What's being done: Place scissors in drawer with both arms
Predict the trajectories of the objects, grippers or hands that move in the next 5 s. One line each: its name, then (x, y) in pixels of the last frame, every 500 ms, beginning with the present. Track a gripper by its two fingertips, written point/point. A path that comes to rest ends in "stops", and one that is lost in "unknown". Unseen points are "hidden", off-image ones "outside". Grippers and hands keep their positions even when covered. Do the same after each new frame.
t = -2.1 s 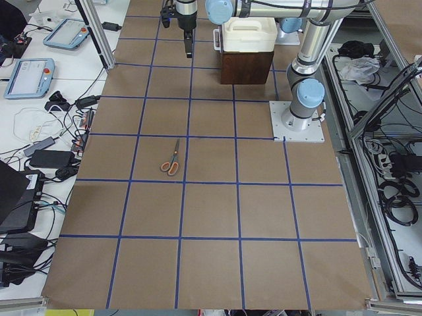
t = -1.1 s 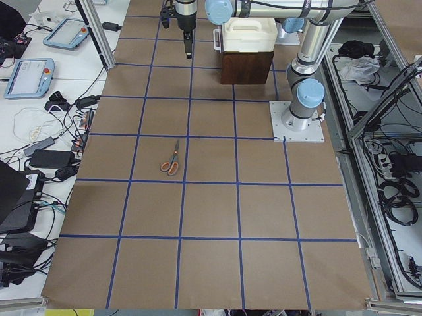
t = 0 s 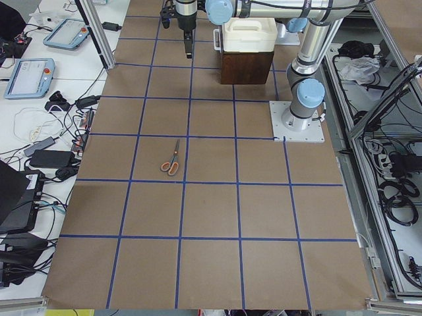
robot's left gripper: (190, 58)/(189, 45) (190, 58)/(189, 45) (190, 58)/(190, 44) (190, 55)/(190, 41) (191, 54)/(190, 40) (190, 55)/(190, 41) (190, 55)/(190, 41) (188, 59)/(189, 45) (179, 80)/(186, 66) (171, 109)/(186, 97) (166, 131)/(185, 127)
robot's right gripper: (212, 23)/(198, 23) (211, 31)/(197, 33) (209, 38)/(195, 41) (212, 39)/(197, 43) (215, 35)/(201, 40) (213, 38)/(199, 43) (214, 36)/(199, 42) (216, 36)/(202, 42) stops

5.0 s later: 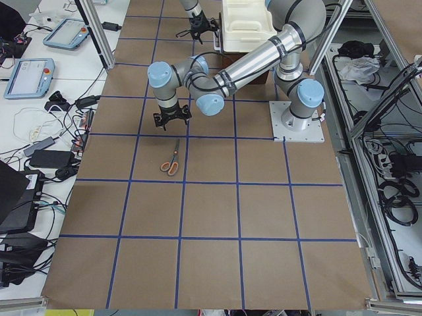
orange-handled scissors: (171, 161) (171, 161) (171, 161) (171, 161) (171, 161) (171, 161) (171, 162) (171, 164) (170, 162) (169, 153) (168, 133)
wooden drawer with white handle: (235, 42) (235, 42) (235, 42) (233, 43) (232, 43) (229, 43) (226, 43) (224, 43) (221, 43) (218, 43) (216, 43)
robot's left gripper: (166, 130)/(185, 126) (164, 146)/(183, 148) (166, 154)/(184, 157) (168, 156)/(185, 159) (167, 157)/(185, 160) (167, 158)/(184, 162) (168, 159)/(182, 162) (170, 160)/(179, 162) (170, 160)/(177, 161) (169, 153)/(176, 154) (167, 131)/(174, 132)
robot's right gripper: (218, 38)/(204, 45) (218, 39)/(204, 46) (216, 41)/(203, 47) (215, 42)/(201, 47) (212, 42)/(197, 47) (209, 42)/(194, 47) (206, 44)/(192, 48) (203, 43)/(188, 47) (201, 43)/(186, 47) (198, 44)/(183, 47) (195, 44)/(180, 47)

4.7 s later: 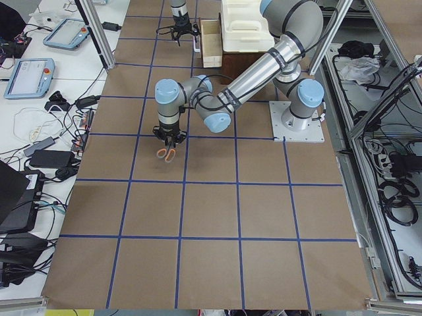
orange-handled scissors: (168, 149) (168, 121) (171, 91) (180, 72) (186, 64) (188, 60) (191, 56) (193, 53) (195, 50) (196, 47) (196, 40)
wooden drawer with white handle: (217, 43) (215, 43) (212, 44) (209, 44) (207, 44) stops
robot's left gripper: (168, 145)/(175, 146) (166, 117)/(173, 118) (170, 83)/(177, 83) (179, 66)/(186, 66) (187, 58)/(194, 58) (189, 55)/(196, 55) (189, 55)/(196, 54) (190, 53)/(197, 52) (193, 49)/(199, 48) (194, 45)/(201, 44) (194, 39)/(201, 38)
robot's right gripper: (196, 44)/(181, 47) (194, 44)/(179, 47) (191, 44)/(176, 47) (188, 43)/(173, 45) (187, 43)/(172, 45) (185, 44)/(169, 45) (183, 44)/(168, 45) (182, 43)/(167, 44) (182, 41)/(167, 43) (181, 35)/(166, 36) (187, 8)/(171, 9)

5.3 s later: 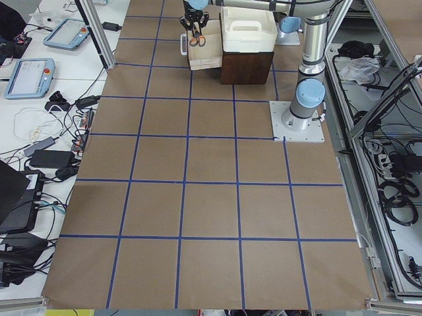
orange-handled scissors: (196, 37) (198, 37) (202, 39) (205, 41) (208, 41) (210, 41) (210, 43) (210, 46) stops
robot's left gripper: (194, 37)/(201, 36) (196, 36)/(202, 35) (201, 41)/(207, 40) (204, 42)/(209, 41) (206, 41)/(211, 40) (209, 41)/(214, 39) (207, 41)/(215, 39) (204, 38)/(216, 35) (195, 30)/(209, 27) (184, 29)/(199, 24) (179, 36)/(192, 26)

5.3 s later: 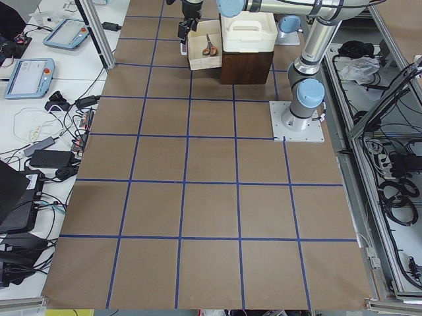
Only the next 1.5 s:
robot's left gripper: (183, 43)/(193, 31) (192, 50)/(198, 38) (194, 53)/(198, 40) (197, 54)/(196, 41)

